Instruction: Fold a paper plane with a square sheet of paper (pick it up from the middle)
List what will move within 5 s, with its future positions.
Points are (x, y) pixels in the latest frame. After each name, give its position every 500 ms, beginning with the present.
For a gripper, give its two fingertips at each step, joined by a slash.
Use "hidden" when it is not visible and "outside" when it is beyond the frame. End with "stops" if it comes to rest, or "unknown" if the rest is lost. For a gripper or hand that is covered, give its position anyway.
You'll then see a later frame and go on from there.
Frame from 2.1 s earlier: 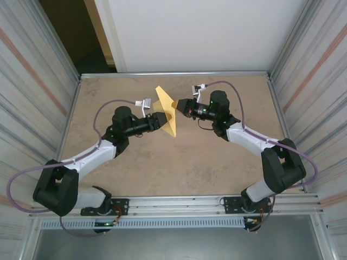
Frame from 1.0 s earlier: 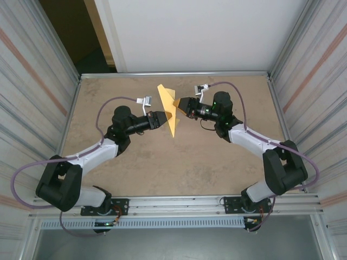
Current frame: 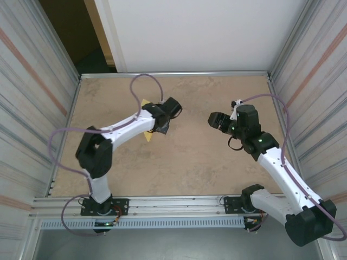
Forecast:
yellow folded paper: (150, 119) (156, 125) (164, 131) (167, 135) (167, 135) (167, 134) (169, 135) (173, 137) stops
robot's left gripper: (155, 124)/(157, 125) (157, 134)/(159, 136) (160, 136)/(163, 139) (173, 146)/(179, 148) (180, 146)/(187, 147) (163, 135)/(172, 135) (162, 138)/(170, 137) (167, 142)/(171, 140) stops
robot's right gripper: (211, 116)/(222, 120) (213, 121)/(225, 125) (212, 122)/(223, 127) (213, 123)/(224, 128) (215, 124)/(227, 130) (215, 123)/(226, 129) (210, 125)/(220, 132) (184, 141)/(192, 147) (180, 142)/(184, 146) (177, 140)/(180, 144) (177, 139)/(178, 141)

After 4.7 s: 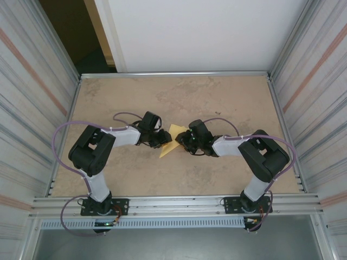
yellow folded paper: (174, 139) (174, 139) (177, 138) (182, 137) (184, 137) (187, 139) stops
robot's left gripper: (168, 143)/(171, 142) (168, 144)/(172, 142) (170, 140)/(177, 141) (176, 146)/(182, 150) (178, 146)/(183, 151) (178, 149)/(180, 151) (181, 152)/(181, 153) (183, 149)/(183, 150) stops
robot's right gripper: (177, 140)/(179, 143) (177, 140)/(178, 141) (183, 141)/(183, 141) (188, 139)/(188, 139) (188, 139)/(188, 139) (186, 137)/(190, 143) (197, 131)/(203, 141) (196, 138)/(205, 144) (191, 139)/(200, 144) (189, 138)/(198, 143) (189, 138)/(196, 142)

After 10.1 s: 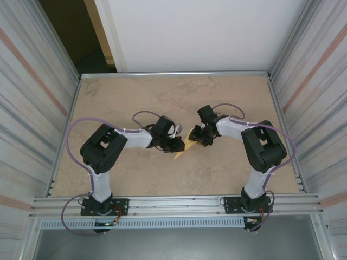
robot's right gripper: (191, 141)/(197, 144) (191, 141)/(197, 144) (191, 141)/(197, 144) (189, 139)/(197, 142) (192, 137)/(197, 139) (186, 139)/(189, 140) stops

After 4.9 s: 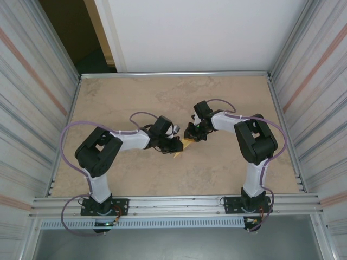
robot's left gripper: (183, 150)/(183, 150) (181, 151)/(181, 151) (180, 152)/(180, 152) (174, 157)/(174, 157) (172, 154)/(173, 154) (181, 153)/(181, 153) (180, 155)/(181, 155) stops
robot's right gripper: (185, 138)/(188, 139) (186, 138)/(188, 139) (185, 139)/(188, 139) (185, 139)/(188, 140) (183, 141)/(186, 141) (182, 144)/(185, 145) (183, 144)/(186, 144) (186, 132)/(188, 133) (184, 140)/(185, 140) (183, 146)/(184, 146) (183, 145)/(184, 145)

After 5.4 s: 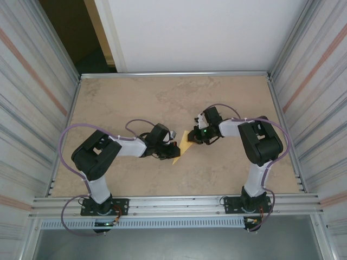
robot's left gripper: (180, 156)/(180, 156) (180, 156)/(180, 156) (180, 156)/(180, 156) (181, 154)/(181, 154) (185, 151)/(185, 151) (175, 160)/(176, 160) (156, 144)/(162, 142) (139, 141)/(153, 136) (138, 143)/(153, 138) stops
robot's right gripper: (187, 140)/(188, 140) (201, 127)/(203, 128) (190, 134)/(191, 134) (185, 143)/(186, 143) (185, 142)/(186, 143) (184, 143)/(185, 143) (180, 131)/(190, 132) (178, 138)/(191, 141) (181, 139)/(191, 142) (184, 141)/(192, 143) (189, 142)/(190, 142)

